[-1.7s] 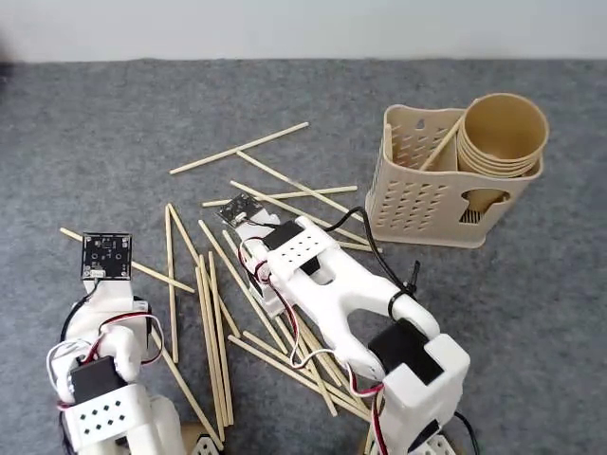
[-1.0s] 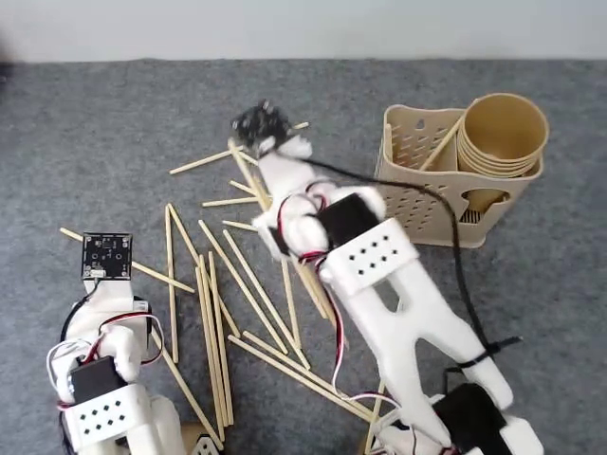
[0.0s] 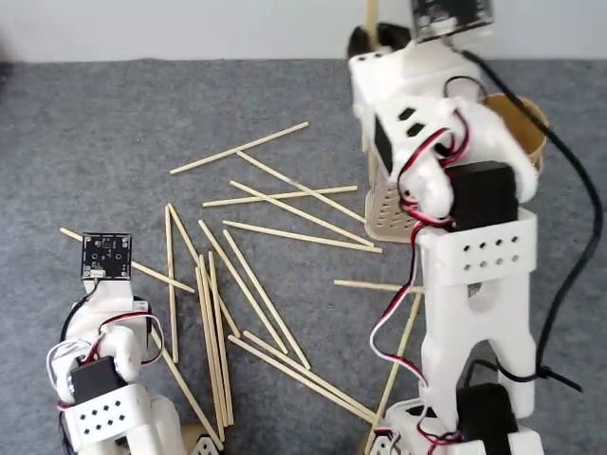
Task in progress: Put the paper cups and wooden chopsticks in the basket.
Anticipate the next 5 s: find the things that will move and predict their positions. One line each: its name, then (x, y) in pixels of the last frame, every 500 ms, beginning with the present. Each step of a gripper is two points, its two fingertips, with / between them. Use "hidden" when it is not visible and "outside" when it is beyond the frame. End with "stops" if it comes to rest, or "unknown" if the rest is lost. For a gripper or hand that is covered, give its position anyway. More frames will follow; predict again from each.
wooden chopstick: (373, 76) (390, 104) (407, 132) (409, 139) (407, 142) stops
wooden chopstick: (370, 95) (383, 126) (396, 157) (399, 157) (400, 150) (401, 144) stops
wooden chopstick: (243, 286) (243, 286) (243, 286) (243, 286) (243, 286) (243, 286) (243, 286) (243, 286) (243, 286) (242, 287) (257, 254)
wooden chopstick: (267, 299) (267, 299) (267, 299) (267, 299) (267, 299) (267, 299) (267, 299) (267, 299) (267, 299) (262, 301) (272, 271)
left gripper: (116, 334)/(127, 334) (116, 334)/(127, 334) (116, 334)/(127, 334) (115, 334)/(127, 334) (114, 334)/(126, 334) (109, 336)/(121, 335) (90, 346)/(102, 343) stops
right gripper: (360, 27)/(381, 24) (389, 27)/(415, 27) (418, 27)/(449, 30) (396, 82)/(425, 81) (360, 151)/(388, 144) (315, 218)/(341, 205) (244, 274)/(267, 257) (248, 302)/(271, 286) (241, 301)/(263, 284) (240, 300)/(258, 287) (259, 266)/(270, 259)

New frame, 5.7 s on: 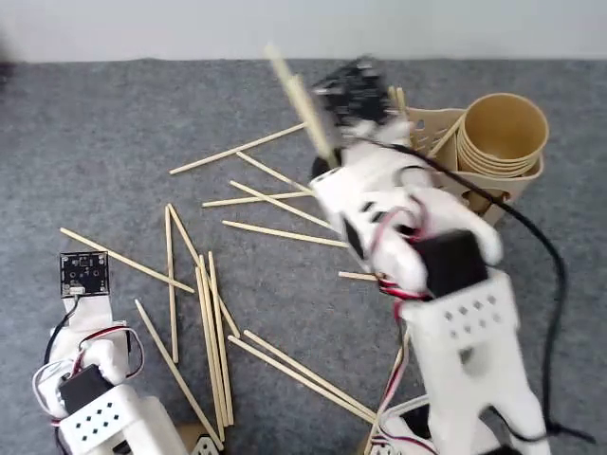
wooden chopstick: (319, 133) (414, 62) (413, 85) (404, 127) (402, 143) stops
wooden chopstick: (330, 156) (415, 76) (414, 100) (407, 131) (405, 143) stops
wooden chopstick: (302, 379) (302, 379) (302, 379) (302, 379) (302, 379) (302, 379) (302, 379) (302, 380) (302, 382) (299, 356) (295, 339)
wooden chopstick: (315, 378) (315, 378) (315, 378) (315, 378) (315, 378) (315, 378) hidden hidden hidden (301, 360) (294, 351)
right gripper: (321, 159)/(337, 152) (406, 30)/(421, 27) (405, 75)/(419, 73) (381, 122)/(408, 116) (345, 242)/(373, 228) (305, 353)/(325, 332) (286, 385)/(303, 360) (286, 385)/(299, 365) (289, 382)/(296, 371) (287, 339)/(294, 329) (290, 297)/(297, 288)

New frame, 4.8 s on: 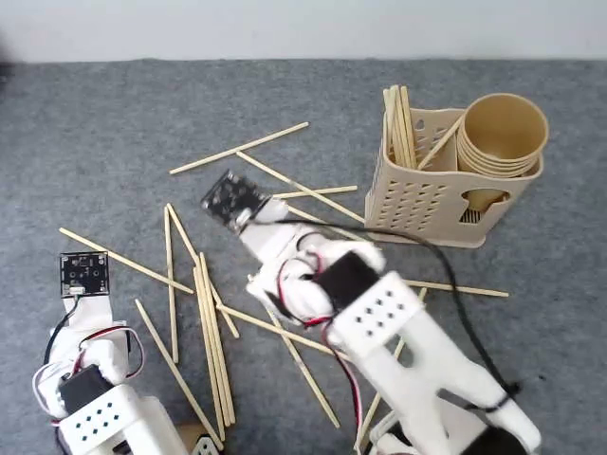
wooden chopstick: (295, 339) (295, 339) (295, 339) (294, 342) (288, 346) (281, 264) (341, 148) (406, 90) (429, 89) (423, 109) (416, 129)
wooden chopstick: (294, 351) (294, 351) (294, 351) (294, 351) (291, 345) (282, 337) stops
right gripper: (285, 300)/(292, 291) (298, 292)/(305, 284) (287, 330)/(300, 312) (279, 358)/(295, 336) (278, 343)/(286, 333) (271, 263)/(281, 255) (328, 137)/(344, 131) (395, 65)/(411, 62) (407, 75)/(423, 71) (367, 141)/(386, 134) (327, 207)/(350, 196)

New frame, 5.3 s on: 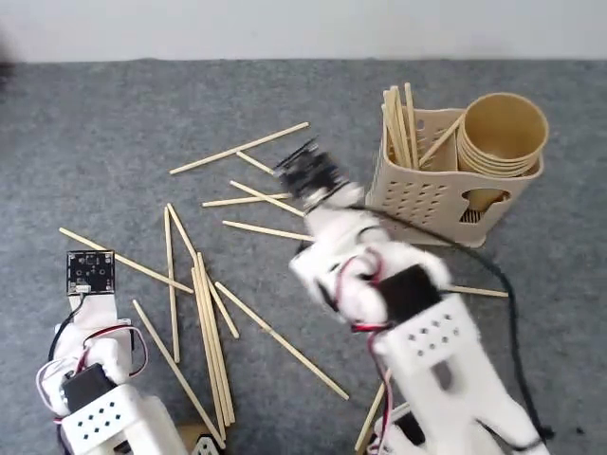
wooden chopstick: (282, 340) (282, 340) hidden (282, 332) (309, 246) (369, 123) (430, 52) (415, 96) (401, 140) (398, 149) (398, 149)
left gripper: (102, 345)/(114, 344) (102, 345)/(114, 344) (102, 345)/(114, 344) (102, 345)/(114, 344) (102, 345)/(114, 344) (102, 345)/(114, 344) (102, 345)/(114, 344) (102, 345)/(114, 344) (102, 345)/(114, 344) (118, 331)/(137, 333) (137, 314)/(167, 318)
right gripper: (303, 246)/(328, 233) (261, 335)/(281, 314) (261, 342)/(278, 324) (265, 324)/(272, 317) (295, 239)/(306, 232) (358, 117)/(372, 114) (421, 45)/(435, 44) (389, 116)/(403, 114) (357, 186)/(370, 184) (347, 224)/(358, 222) (342, 253)/(352, 251)

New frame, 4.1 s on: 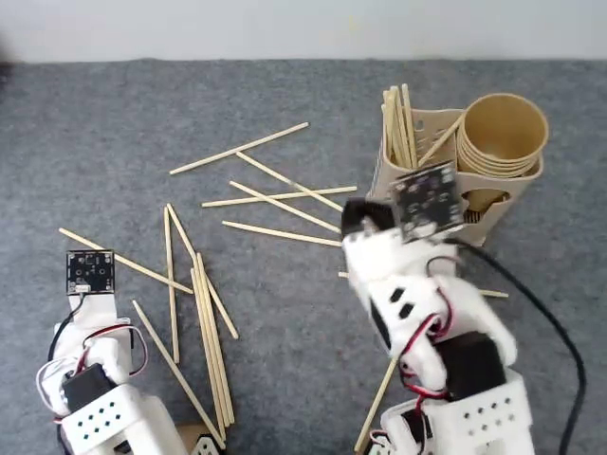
wooden chopstick: (171, 283) (171, 283) (171, 283) (171, 283) (171, 283) (171, 283) (170, 283) (149, 278) (134, 244) (153, 188) (201, 106)
wooden chopstick: (127, 260) (127, 260) (127, 260) (127, 260) (127, 261) (127, 261) (127, 262) (123, 263) (94, 262) (65, 290) (56, 309)
wooden chopstick: (178, 374) (178, 374) (178, 374) (178, 374) (178, 374) (178, 374) (178, 374) (133, 396) (102, 410) stops
left gripper: (102, 345)/(114, 344) (121, 328)/(143, 330) (140, 311)/(173, 316) (159, 294)/(202, 301) (144, 279)/(191, 283) (129, 264)/(181, 264) (131, 252)/(175, 253) (136, 246)/(156, 248) (133, 217)/(143, 218) (151, 168)/(160, 169) (198, 92)/(208, 93)
right gripper: (351, 200)/(363, 198) (346, 229)/(357, 227) (341, 259)/(351, 257) (336, 288)/(345, 286) stops

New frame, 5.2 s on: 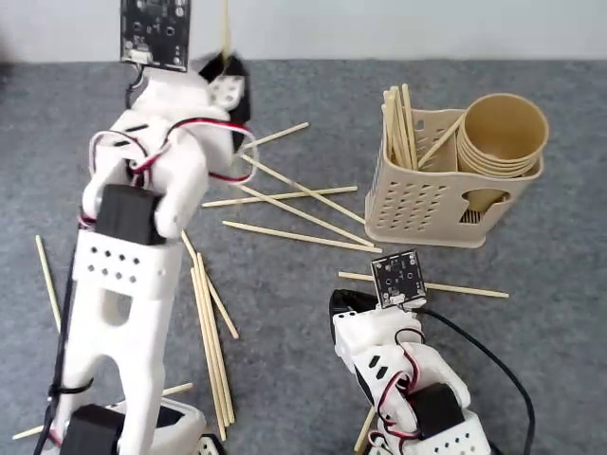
wooden chopstick: (226, 66) (353, 47) (384, 108) (402, 145) stops
wooden chopstick: (56, 309) (56, 309) (56, 309) (56, 309) (56, 309) (56, 309) hidden hidden hidden (120, 194) (198, 118)
left gripper: (222, 54)/(232, 55) (322, 0)/(338, 0) (363, 24)/(389, 26) (341, 19)/(376, 20) (155, 64)/(190, 54) (34, 200)/(71, 188) (18, 240)/(48, 230) (30, 256)/(49, 249) (41, 271)/(50, 268) (88, 189)/(98, 188) (170, 64)/(180, 62)

